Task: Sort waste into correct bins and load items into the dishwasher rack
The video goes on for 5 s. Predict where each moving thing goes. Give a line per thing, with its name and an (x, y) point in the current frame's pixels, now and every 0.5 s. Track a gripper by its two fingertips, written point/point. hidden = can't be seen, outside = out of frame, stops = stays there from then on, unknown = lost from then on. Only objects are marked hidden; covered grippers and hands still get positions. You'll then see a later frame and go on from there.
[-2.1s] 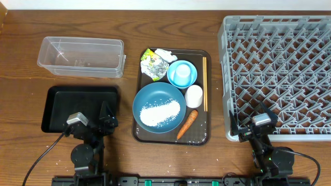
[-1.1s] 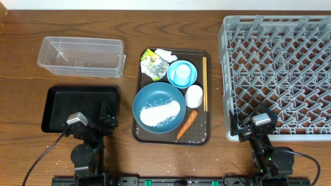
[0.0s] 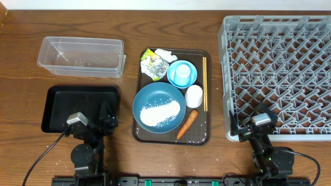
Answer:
large dark blue plate: (159, 107) (159, 107) (159, 107) (159, 107) (159, 107) (159, 107) (159, 107) (159, 107) (157, 107) (157, 102) (156, 100)
pile of white rice: (160, 113) (160, 113) (160, 113) (160, 113) (160, 113) hidden hidden hidden (157, 112) (151, 107) (150, 102)
robot's left gripper: (83, 109)/(106, 102) (88, 102)/(107, 98) (98, 93)/(122, 94) (125, 78)/(143, 77) (160, 98)/(183, 110) (173, 110)/(193, 123) (175, 108)/(190, 117) (173, 112)/(185, 119) (174, 115)/(182, 119) (178, 117)/(179, 118) (179, 113)/(179, 113)

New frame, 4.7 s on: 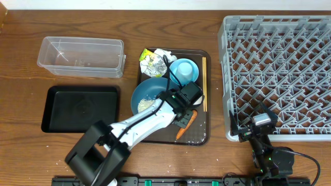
large dark blue plate: (157, 102) (156, 99) (148, 91) (121, 85) (107, 85) (103, 88) (102, 90) (98, 90) (91, 92) (85, 94) (83, 95)
pile of white rice: (151, 107) (149, 100) (140, 92) (113, 88) (103, 95) (102, 102) (100, 104) (96, 110) (93, 114) stops
robot's left gripper: (178, 116)/(179, 117) (179, 111)/(179, 112) (172, 104)/(173, 104) (144, 85)/(145, 86) (124, 78)/(125, 78) (116, 79)/(116, 79) (108, 78)/(109, 78) (97, 80)/(97, 79) (86, 81)/(86, 81) (79, 81)/(79, 81) (75, 80)/(75, 80)

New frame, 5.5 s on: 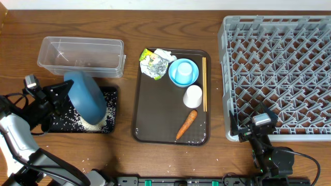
large dark blue plate: (85, 98) (88, 102) (81, 99) (105, 99) (129, 100) (149, 100) (152, 98) (157, 102) (159, 105) stops
robot's left gripper: (72, 82)/(72, 81) (73, 84)/(72, 84) (74, 86)/(74, 86) (83, 90)/(83, 90) (137, 106)/(138, 106) (166, 106)/(166, 107) (173, 106)/(173, 107) (171, 103)/(178, 108) (168, 98)/(180, 104) (78, 104)/(97, 89) (60, 120)/(75, 97)
robot's right gripper: (230, 111)/(258, 102) (230, 111)/(258, 102) (230, 111)/(258, 102) (230, 111)/(258, 102) (230, 111)/(258, 102) (230, 111)/(258, 102) (230, 111)/(258, 102) (230, 111)/(258, 102) (230, 111)/(258, 102) (230, 111)/(258, 102) (224, 115)/(252, 99)

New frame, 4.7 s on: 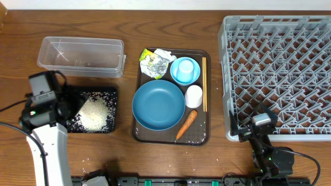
pale pink cup: (193, 96) (193, 96) (193, 96) (193, 96) (193, 96) (193, 96) (193, 96) (193, 97) (192, 97) (193, 90) (268, 44)
robot's right gripper: (230, 111)/(258, 102) (222, 132)/(251, 108) (228, 105)/(259, 77) (193, 63)/(210, 50) (177, 81)/(198, 73) (181, 89)/(203, 86) (185, 92)/(204, 90) (182, 92)/(201, 90) (185, 95)/(199, 94) (188, 86)/(202, 84) (271, 42)/(288, 47)

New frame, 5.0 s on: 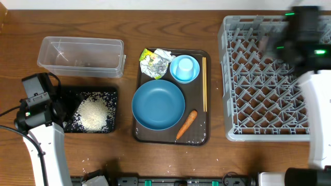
pale pink cup: (268, 44) (310, 72) (314, 80) (313, 81) (313, 81) (313, 81) (313, 81) hidden (313, 81) stops
light blue cup: (185, 68) (185, 68) (185, 68) (185, 68) (185, 68) (185, 68) (185, 69) (263, 11) hidden hidden hidden
robot's right gripper: (271, 42)/(288, 47) (328, 55)/outside (325, 56)/outside (252, 39)/(271, 47) (175, 56)/(198, 52) (174, 64)/(195, 62) (180, 63)/(194, 62) (282, 6)/(303, 11) outside outside outside

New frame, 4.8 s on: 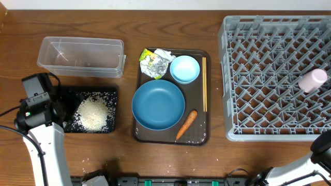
small light blue bowl: (185, 69) (185, 69) (185, 69) (185, 69) (185, 69) (185, 69) (184, 71) hidden (285, 25) (288, 29) (306, 36)
robot's right gripper: outside outside (310, 51)/(326, 66) (217, 39)/(233, 40) (168, 60)/(183, 57) (167, 74)/(178, 72) (169, 79)/(172, 78) (192, 39)/(192, 39) (262, 19)/(262, 19) (283, 21)/(283, 21) (308, 29)/(308, 29)

